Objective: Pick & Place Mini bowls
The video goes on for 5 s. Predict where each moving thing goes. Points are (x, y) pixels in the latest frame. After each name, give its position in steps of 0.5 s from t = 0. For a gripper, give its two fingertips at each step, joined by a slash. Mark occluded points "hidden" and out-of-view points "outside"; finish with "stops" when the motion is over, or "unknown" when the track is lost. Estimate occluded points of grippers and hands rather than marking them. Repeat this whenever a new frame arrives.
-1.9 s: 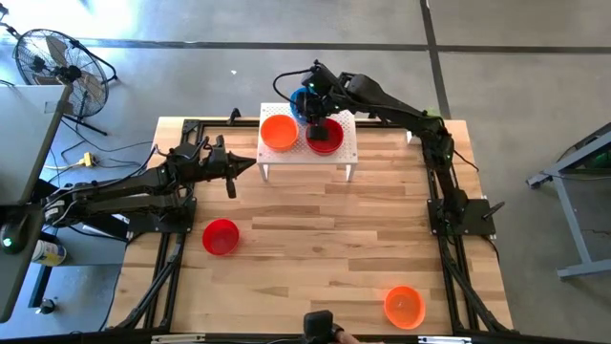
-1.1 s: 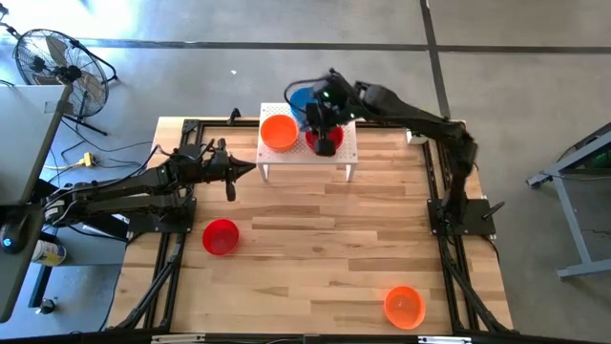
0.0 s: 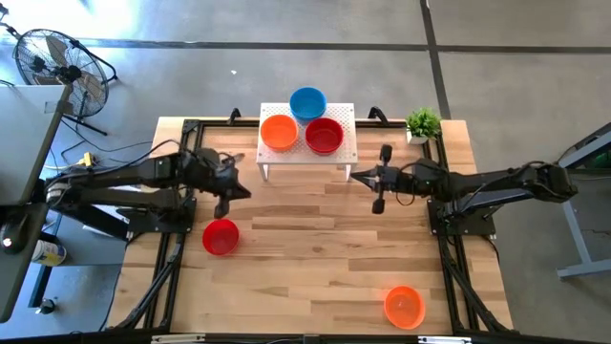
red mini bowl: (221, 237) (221, 237) (221, 237) (220, 238) (222, 242) (243, 238) (275, 227) (307, 216) (313, 214) stops
robot's left gripper: (251, 194)/(251, 196) (240, 217)/(238, 225) (238, 221)/(237, 229) (238, 222)/(237, 230) (236, 227)/(233, 235) (260, 222)/(260, 222) (300, 213)/(300, 213) (304, 202)/(304, 203) (304, 199)/(306, 203) (296, 194)/(296, 194) (274, 175)/(274, 175)
robot's right gripper: (351, 175)/(351, 175) (350, 178)/(350, 178) (350, 179)/(350, 179) (350, 181)/(350, 181) (350, 181)/(350, 181) (350, 181)/(350, 181) (350, 182)/(350, 182) (350, 182)/(350, 182) (350, 182)/(350, 182) (350, 179)/(350, 179) (342, 194)/(343, 189)

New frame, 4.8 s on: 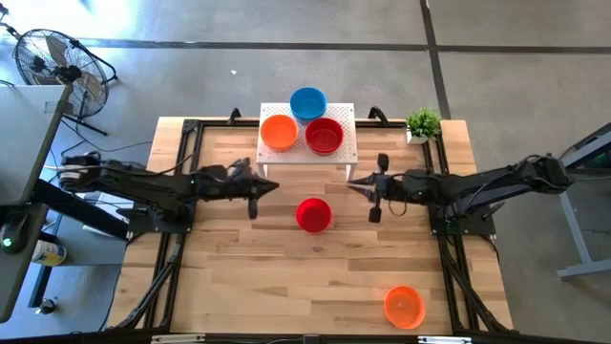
red mini bowl: (313, 215) (313, 215) (315, 215) (323, 213) (342, 208) (342, 208) (345, 208) (339, 181) (330, 149) (324, 124) (324, 130)
robot's left gripper: (280, 186)/(280, 186) (269, 169)/(269, 169) stops
robot's right gripper: (348, 186)/(348, 183) (334, 213)/(334, 204) (330, 231)/(325, 223) (330, 229)/(330, 229) (341, 230)/(342, 225) (357, 201)/(364, 194) (357, 202)/(362, 198) (356, 204)/(357, 204) (344, 151)/(344, 151) (334, 112)/(334, 112) (335, 120)/(335, 120)

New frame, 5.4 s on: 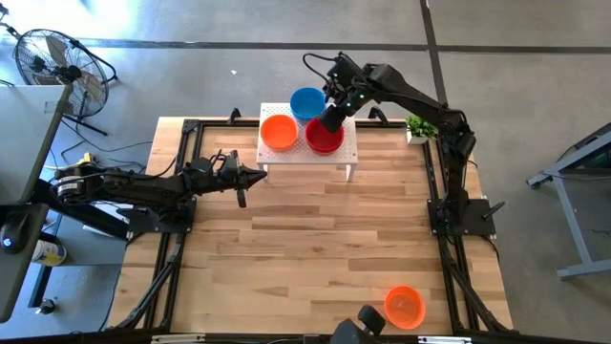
orange mini bowl: (404, 307) (404, 307) (404, 307) (404, 307) (404, 307) (399, 306) (383, 294) (334, 247) (300, 216) (292, 213) (293, 214)
robot's right gripper: (329, 119)/(332, 116) (330, 108)/(331, 107) (332, 150)/(332, 150) (365, 220)/(365, 220) (404, 279)/(407, 272) (404, 289)/(406, 281) (392, 284)/(393, 284) (339, 223)/(339, 223) (308, 203)/(308, 203) (304, 200)/(305, 199) (303, 202)/(303, 202)

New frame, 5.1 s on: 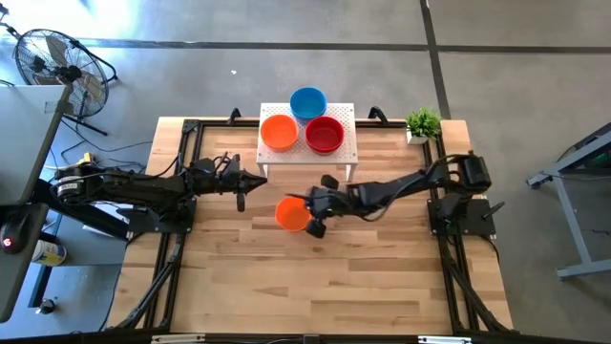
orange mini bowl: (293, 214) (294, 214) (294, 213) (294, 213) (284, 187) (274, 162) (271, 122) (276, 121) (277, 125) stops
robot's left gripper: (268, 180)/(268, 180) (276, 196)/(276, 196) (286, 219)/(285, 225) (289, 223)/(287, 232) (285, 227)/(285, 228) (275, 195)/(275, 196) (276, 135)/(276, 135) (282, 134)/(282, 134) (279, 137)/(280, 138) (282, 138)/(283, 144) (291, 147)/(291, 148)
robot's right gripper: (304, 206)/(305, 205) (325, 198)/(325, 198) (339, 197)/(339, 197) stops

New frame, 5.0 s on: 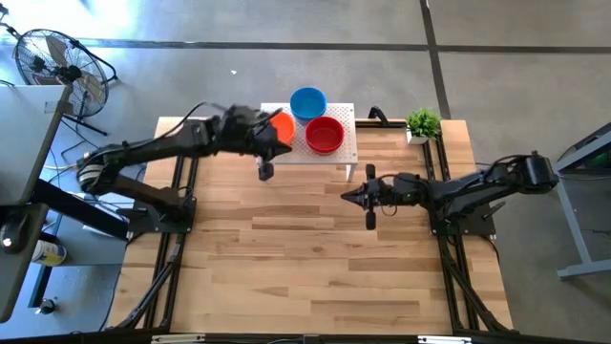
robot's left gripper: (291, 147)/(291, 148) (271, 157)/(271, 157) (251, 163)/(251, 163) (236, 172)/(236, 172) stops
robot's right gripper: (341, 197)/(341, 197) (359, 175)/(359, 175) (374, 172)/(374, 172) (384, 168)/(384, 168) (388, 162)/(388, 162) stops

